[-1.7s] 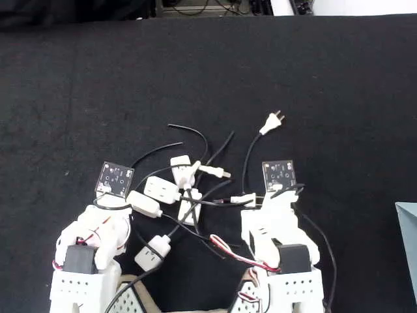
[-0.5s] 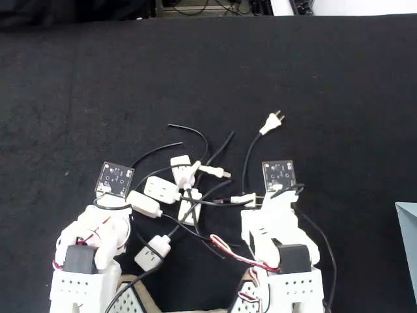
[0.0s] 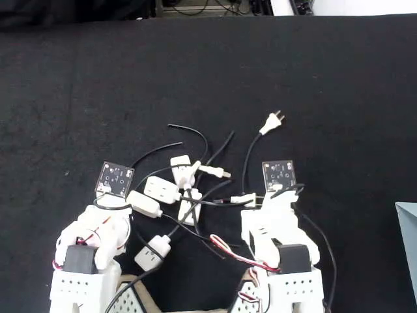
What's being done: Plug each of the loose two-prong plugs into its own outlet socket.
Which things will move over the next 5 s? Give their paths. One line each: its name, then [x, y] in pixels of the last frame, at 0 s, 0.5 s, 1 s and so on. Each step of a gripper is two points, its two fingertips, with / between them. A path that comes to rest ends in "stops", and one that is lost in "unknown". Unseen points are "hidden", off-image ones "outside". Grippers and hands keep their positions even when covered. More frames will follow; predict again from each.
left gripper: [112, 203]/[107, 202] [106, 203]/[100, 203] [95, 204]/[89, 203] [81, 206]/[76, 206] [79, 206]/[74, 206] [79, 206]/[74, 206] [79, 206]/[74, 206] [79, 199]/[74, 199] [84, 185]/[79, 184] [94, 176]/[88, 174] [95, 181]/[89, 180]
right gripper: [270, 203]/[276, 202] [270, 203]/[276, 202] [269, 201]/[275, 200] [270, 183]/[276, 181] [285, 140]/[292, 138] [274, 136]/[282, 132] [238, 170]/[248, 161] [237, 179]/[247, 169] [242, 181]/[253, 171] [238, 190]/[249, 180] [240, 201]/[249, 189]

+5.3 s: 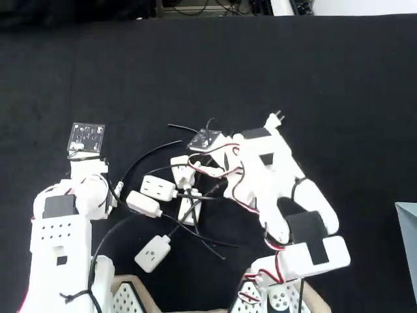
white two-prong plug with black cord: hidden [257, 207] hidden [281, 169] [270, 179] [273, 183] [272, 187] [268, 184] [265, 181] [254, 174] [240, 166]
left gripper: [96, 183]/[90, 182] [96, 183]/[90, 182] [96, 183]/[90, 182] [96, 183]/[90, 182] [96, 185]/[90, 183] [96, 185]/[90, 183] [96, 185]/[90, 183] [96, 185]/[90, 183] [96, 185]/[90, 183] [98, 169]/[91, 169] [102, 143]/[93, 145]
right gripper: [244, 204]/[250, 193] [251, 207]/[259, 199] [278, 169]/[287, 161] [275, 170]/[285, 162] [268, 183]/[278, 175] [269, 187]/[282, 178] [270, 191]/[280, 183] [266, 188]/[276, 180] [262, 185]/[272, 177] [250, 178]/[261, 170] [233, 169]/[246, 162]

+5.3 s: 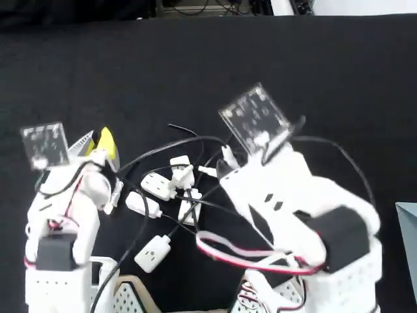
white two-prong plug with black cord: [231, 160] [180, 172] [178, 187] [175, 202] [212, 175] [251, 166] [259, 163] stops
white outlet socket with black cord: [143, 204] [143, 204] hidden hidden [143, 204] [143, 204] [143, 206] [143, 209] [140, 216] [141, 215] [142, 210]
left gripper: [105, 127]/[94, 130] [129, 136]/[117, 138] [146, 149]/[137, 146] [164, 162]/[157, 154] [117, 138]/[106, 139] [106, 152]/[95, 151] [135, 187]/[127, 177] [146, 204]/[138, 192] [142, 223]/[134, 206] [142, 225]/[134, 206] [143, 221]/[135, 202]
right gripper: [222, 163]/[237, 156] [175, 176]/[188, 168] [173, 191]/[185, 182] [171, 205]/[182, 197] [208, 180]/[220, 172] [249, 170]/[262, 165] [255, 168]/[268, 164] stops

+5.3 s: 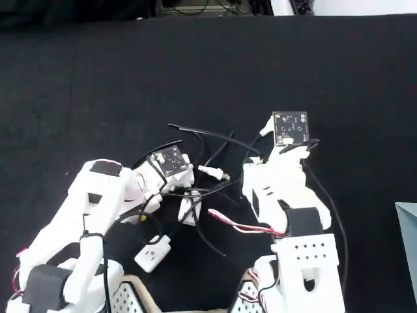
white two-prong plug with black cord: [260, 163] [260, 163] [260, 163] [260, 163] [260, 163] [259, 163] [244, 164] [187, 174] [141, 186] [134, 186] [130, 183]
white outlet socket with black cord: [143, 208] [140, 201] [137, 194] [137, 192] [136, 192] [137, 191] [137, 190] [137, 190] [137, 190] hidden hidden
white outlet socket with black cord: [158, 183] [155, 170] [152, 155] [151, 152] [151, 152] [151, 152] [151, 152] [151, 152] hidden [151, 152] [151, 152]
white outlet socket with black cord: [182, 170] [181, 161] [179, 152] [179, 150] [179, 150] [179, 150] [179, 150] hidden [179, 150] stops
white two-prong plug with black cord: [181, 176] [178, 166] [175, 154] stops
white two-prong plug with black cord: [214, 172] [210, 170] [205, 168] [205, 168] [205, 168] [205, 168] [205, 168] hidden [205, 168] stops
left gripper: [143, 219]/[136, 200] [144, 213]/[134, 192] [146, 206]/[131, 185] [145, 202]/[131, 184] [144, 200]/[131, 183] [141, 196]/[124, 178] [113, 183]/[97, 172] [81, 196]/[64, 193] [70, 199]/[54, 199] stops
right gripper: [257, 168]/[270, 164] [257, 168]/[270, 164] [257, 168]/[270, 164] [257, 168]/[270, 164] [257, 168]/[270, 164] [256, 167]/[269, 164] [241, 169]/[253, 164] [184, 179]/[195, 171] [137, 191]/[147, 183] [131, 192]/[140, 182] [127, 188]/[137, 179]

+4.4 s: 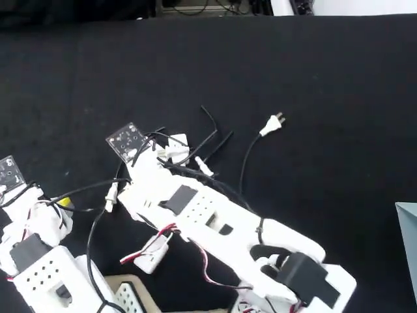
white two-prong plug with black cord: [135, 187] [130, 183] [130, 183] [133, 178] [132, 181] [130, 186] hidden hidden hidden hidden hidden
right gripper: [132, 192]/[141, 183] [127, 188]/[137, 179] [127, 188]/[137, 179] [131, 183]/[141, 174] [130, 186]/[140, 177] [128, 191]/[138, 182] [131, 193]/[141, 184] [137, 193]/[147, 183] [140, 194]/[150, 185] [151, 172]/[161, 164] [174, 122]/[185, 115]

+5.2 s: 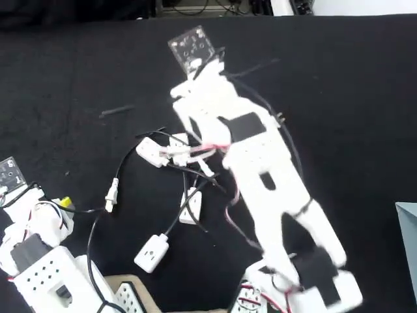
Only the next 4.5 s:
white outlet socket with black cord: [186, 89] hidden [171, 84] stops
right gripper: [184, 98]/[195, 92] [180, 89]/[192, 83] [176, 79]/[195, 70] [205, 86]/[224, 80] [239, 119]/[256, 113] [264, 129]/[272, 116] [277, 133]/[279, 117] [275, 131]/[275, 115] [274, 130]/[272, 115] [274, 131]/[269, 119]

